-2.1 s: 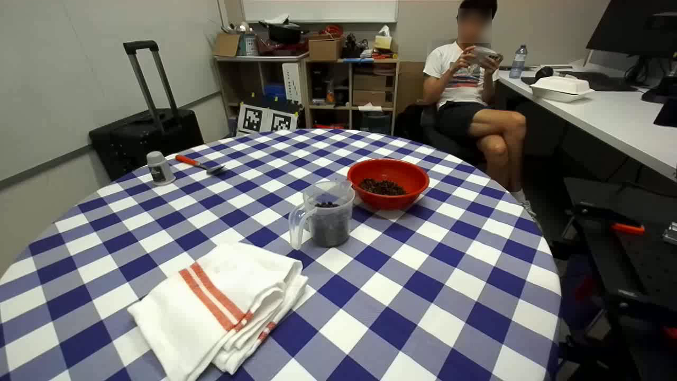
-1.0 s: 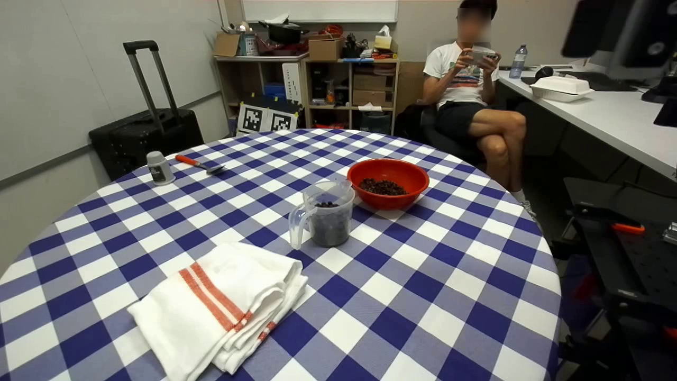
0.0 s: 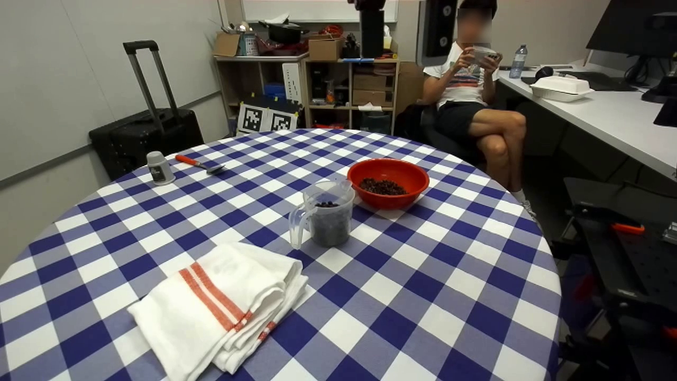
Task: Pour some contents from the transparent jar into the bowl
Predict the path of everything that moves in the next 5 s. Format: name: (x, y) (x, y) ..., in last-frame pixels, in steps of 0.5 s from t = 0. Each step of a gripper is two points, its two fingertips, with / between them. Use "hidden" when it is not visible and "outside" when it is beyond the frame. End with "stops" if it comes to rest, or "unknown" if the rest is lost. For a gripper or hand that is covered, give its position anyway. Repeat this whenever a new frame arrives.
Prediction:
transparent measuring jug: (326, 214) (326, 214) (326, 214) (326, 214) (326, 214) (326, 214) (326, 214) (326, 214) (322, 205) (314, 182) (304, 156)
gripper: (372, 56)/(425, 66) (362, 56)/(419, 60) (291, 75)/(330, 100) (277, 148)/(323, 177) (279, 172)/(318, 195) (273, 187)/(312, 208) (282, 200)/(320, 218) (296, 216)/(313, 224) (293, 213)/(304, 219) (289, 165)/(297, 169) (275, 129)/(283, 131)

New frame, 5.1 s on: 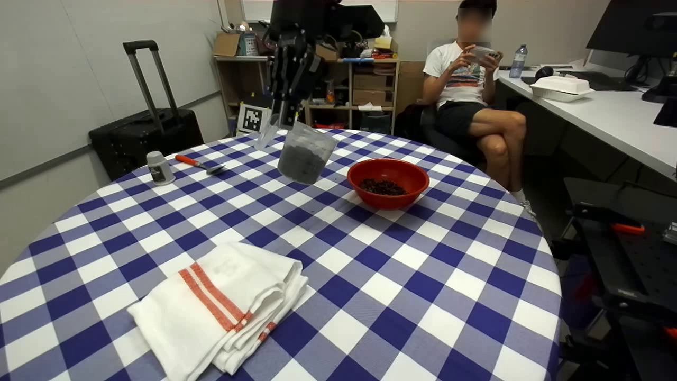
transparent measuring jug: (303, 152) (348, 158) (359, 141) (368, 122) (362, 108) (358, 99) (354, 91) (345, 76) (342, 72) (341, 65) (345, 71)
gripper: (279, 128)/(286, 131) (328, 133)/(335, 135) (345, 113)/(350, 114) (362, 93)/(365, 93) (362, 76)/(362, 76) (366, 68)/(366, 67) (364, 59)/(363, 56) (358, 43)/(357, 40) (357, 40)/(356, 36) (355, 32)/(354, 27) (357, 38)/(356, 33)

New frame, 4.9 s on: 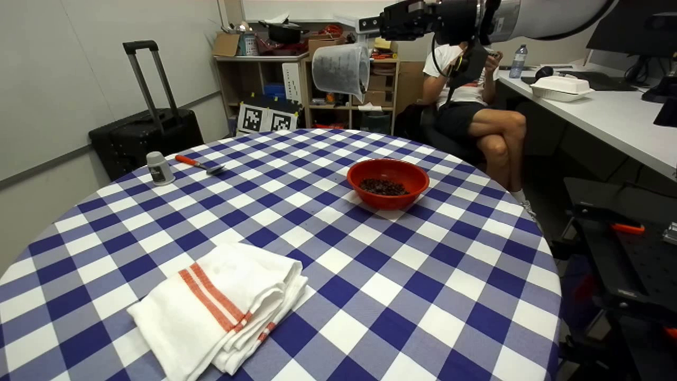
transparent measuring jug: (342, 68) (366, 93) (391, 119) (422, 140) (457, 159) (474, 166) (442, 130) (406, 110) (364, 124) (330, 174) (320, 210)
gripper: (357, 35)/(355, 31) (374, 74)/(373, 73) (392, 98)/(393, 102) (407, 110)/(411, 116) (442, 141)/(449, 148) (458, 154)/(465, 160) (420, 115)/(428, 120) (380, 90)/(389, 93) (336, 111)/(346, 114) (298, 171)/(309, 175) (289, 209)/(300, 213)

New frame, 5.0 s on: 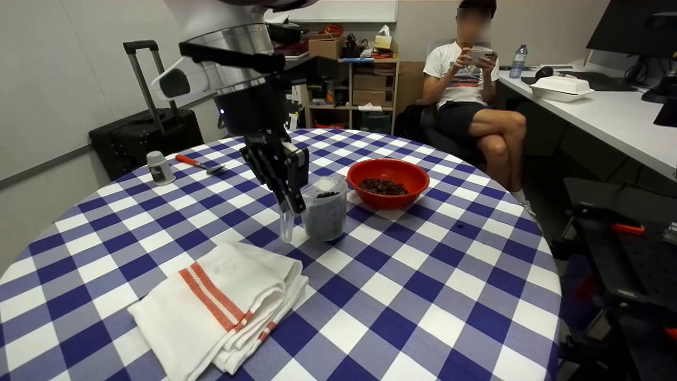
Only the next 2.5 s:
gripper: (289, 209)/(300, 213) (281, 214)/(295, 221) (263, 169)/(288, 183) (312, 105)/(321, 117) (401, 82)/(401, 92) (463, 70)/(454, 80)

